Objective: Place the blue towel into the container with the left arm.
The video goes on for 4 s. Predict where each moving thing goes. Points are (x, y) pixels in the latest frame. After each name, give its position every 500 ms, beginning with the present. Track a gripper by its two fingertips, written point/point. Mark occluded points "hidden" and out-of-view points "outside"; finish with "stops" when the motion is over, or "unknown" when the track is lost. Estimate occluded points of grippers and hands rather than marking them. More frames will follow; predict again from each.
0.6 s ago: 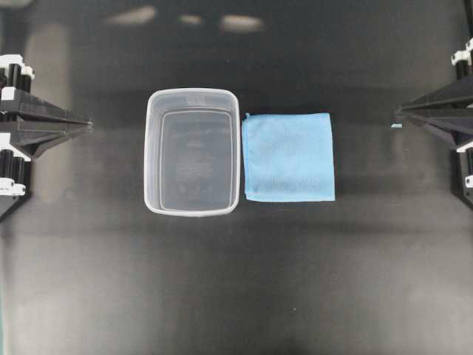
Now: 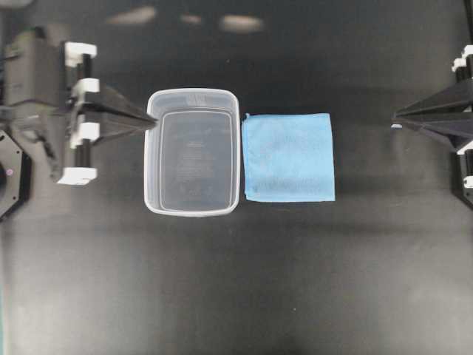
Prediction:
blue towel: (288, 158) (288, 158) (288, 158) (288, 159) (289, 160) (289, 151) (271, 122) (211, 126) (202, 133)
robot's left gripper: (150, 117)/(150, 122) (208, 115)/(208, 123) (275, 92)/(278, 145) (291, 128)/(290, 173) (290, 143)/(289, 174) (301, 147)/(300, 154) (251, 98)/(250, 106) (202, 116)/(201, 124) (191, 125)/(191, 133)
robot's right gripper: (404, 118)/(404, 108) (424, 140)/(421, 77) (445, 133)/(441, 71) (447, 132)/(443, 69) (448, 131)/(445, 68) (444, 129)/(442, 67) stops

